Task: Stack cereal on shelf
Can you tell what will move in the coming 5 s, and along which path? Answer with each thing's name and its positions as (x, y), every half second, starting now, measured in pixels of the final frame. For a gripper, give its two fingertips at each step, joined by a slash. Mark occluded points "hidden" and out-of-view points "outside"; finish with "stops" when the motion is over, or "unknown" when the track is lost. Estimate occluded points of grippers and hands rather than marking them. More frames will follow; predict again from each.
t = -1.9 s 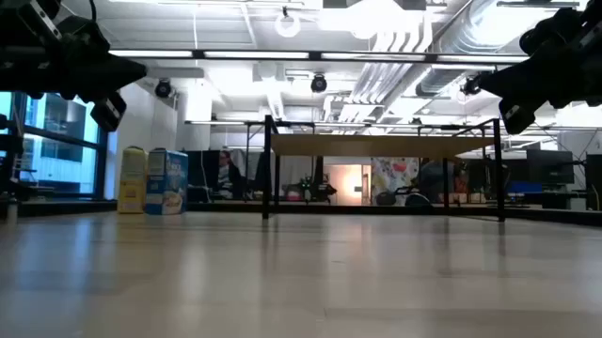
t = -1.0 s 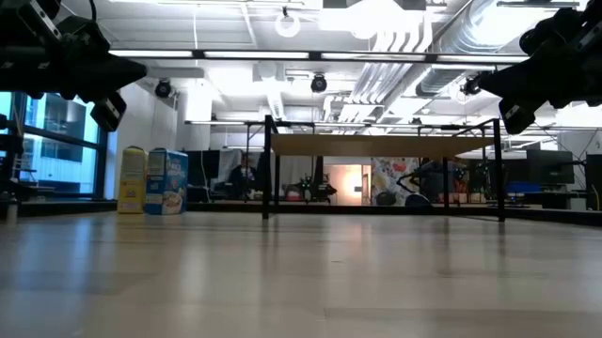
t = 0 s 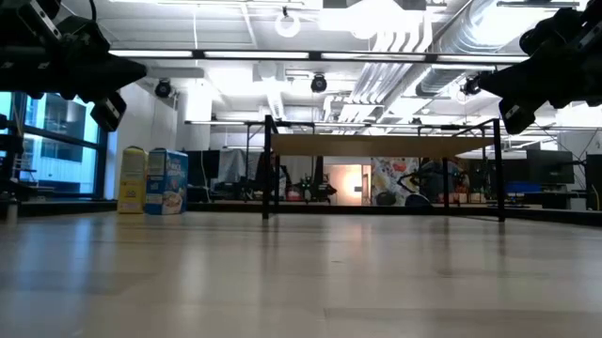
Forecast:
robot's left gripper: (149, 72)/(149, 72) (149, 72)/(149, 72) (149, 72)/(149, 72) (149, 72)/(149, 72) (149, 72)/(149, 72) (154, 45)/(153, 45) (166, 53)/(173, 35) (166, 112)/(188, 104) (160, 145)/(183, 143) (164, 161)/(186, 160) (161, 173)/(183, 173)

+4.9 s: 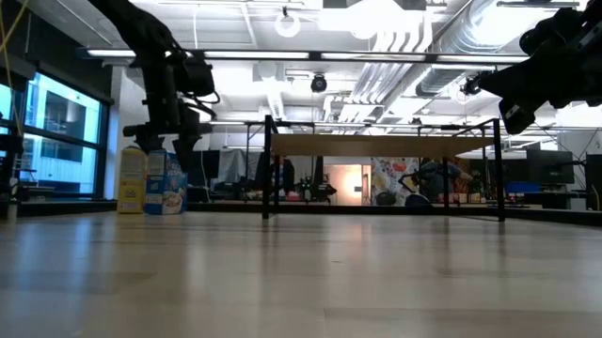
blue Rice Krispies box: (166, 182) (189, 137) (212, 92) (242, 56) (289, 63) (300, 90) (300, 98) (307, 103) stops
robot's left gripper: (161, 172)/(183, 172) (161, 173)/(177, 174) (178, 139)/(188, 138) (239, 36)/(247, 31) (285, 66)/(290, 62) (294, 82)/(300, 79) (296, 89)/(302, 86) (297, 87)/(308, 83) (285, 60)/(297, 54) (287, 14)/(291, 6) (317, 53)/(317, 53)

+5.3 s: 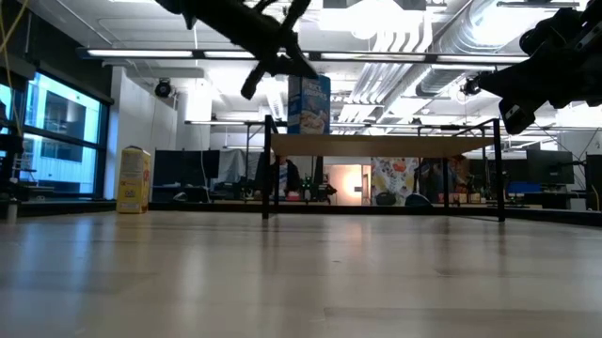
robot's left gripper: (316, 77)/(316, 77) (295, 101)/(295, 101) (284, 95)/(284, 95) outside outside outside stops
robot's right gripper: (478, 84)/(478, 84) (478, 84)/(478, 84) (478, 84)/(478, 84) (478, 84)/(478, 84) (473, 21)/(473, 21) (349, 43)/(349, 43) (307, 92)/(307, 92) (303, 112)/(303, 112) (305, 117)/(305, 117) (308, 122)/(308, 122) (302, 126)/(302, 126)

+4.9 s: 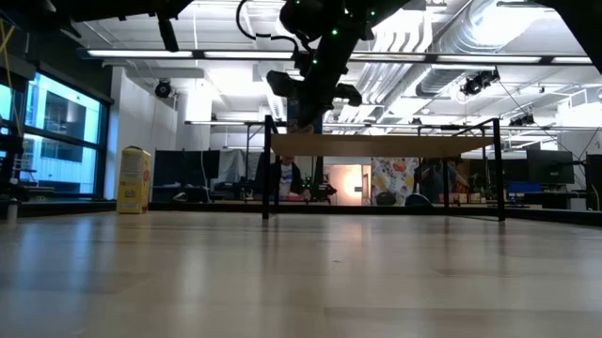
robot's right gripper: (302, 126)/(302, 126) (299, 123)/(299, 123) (298, 121)/(298, 121) (303, 131)/(303, 131) (311, 134)/(311, 134) (307, 136)/(307, 136) (296, 140)/(296, 140) (293, 135)/(293, 135) (290, 131)/(290, 131) (281, 127)/(281, 127) (295, 109)/(295, 109)

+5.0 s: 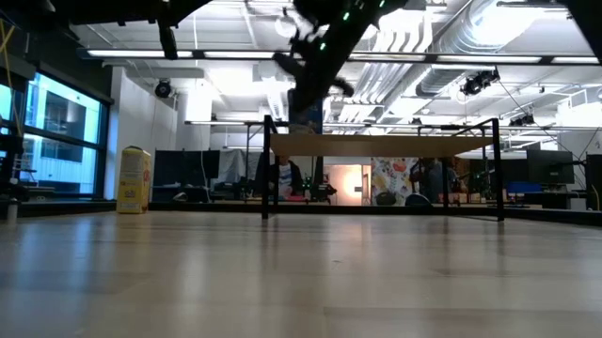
robot's left gripper: outside outside outside outside (220, 5)/outside outside (148, 60)/(155, 22) outside/(32, 23) outside outside outside
robot's right gripper: (295, 109)/(295, 109) (337, 55)/(337, 55) outside outside outside outside outside (384, 32)/(384, 32) (388, 51)/(388, 51) stops

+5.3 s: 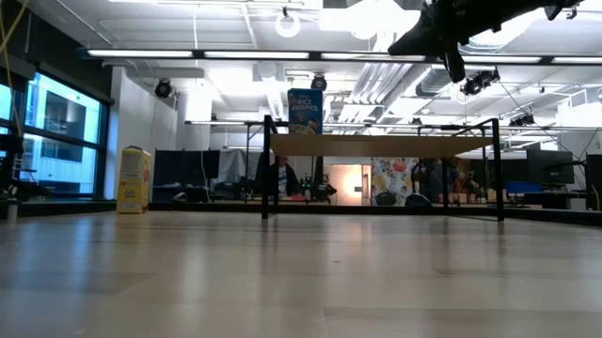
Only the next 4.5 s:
blue Rice Krispies box: hidden hidden hidden hidden hidden hidden (11, 42) (130, 13) (203, 6) (246, 4)
robot's left gripper: outside outside outside outside outside outside outside (125, 9)/outside outside outside
robot's right gripper: (388, 51)/(388, 51) (389, 52)/(389, 52) (389, 52)/(389, 52) (389, 53)/(389, 53) (390, 54)/(390, 55) (389, 54)/(390, 54) (389, 53)/(389, 54) outside outside outside

